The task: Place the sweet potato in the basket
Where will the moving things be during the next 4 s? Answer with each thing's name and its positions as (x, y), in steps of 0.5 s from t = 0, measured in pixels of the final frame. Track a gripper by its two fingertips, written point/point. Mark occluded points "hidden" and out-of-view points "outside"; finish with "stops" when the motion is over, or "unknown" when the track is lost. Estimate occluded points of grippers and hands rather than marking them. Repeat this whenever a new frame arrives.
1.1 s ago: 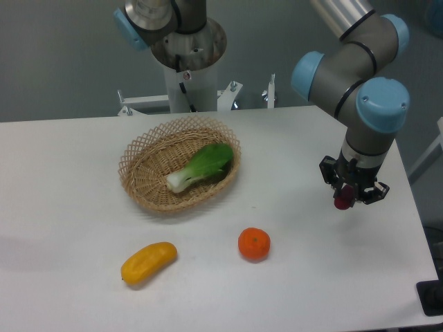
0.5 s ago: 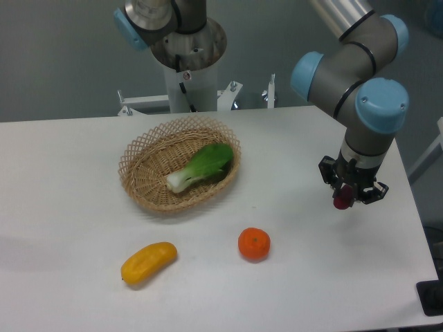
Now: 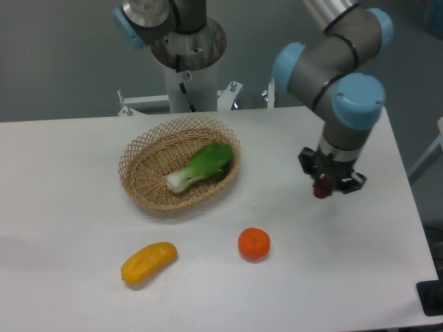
purple sweet potato: (327, 181) (268, 176) (219, 172) (181, 169) (156, 167) (151, 167) stops
gripper: (325, 187)/(325, 187) (269, 183)/(269, 183) (199, 184)/(199, 184) (161, 178)/(158, 176) (162, 183)/(137, 160) (173, 191)/(146, 168) (244, 199)/(211, 180) (322, 201)/(284, 183) (369, 200)/(331, 181)

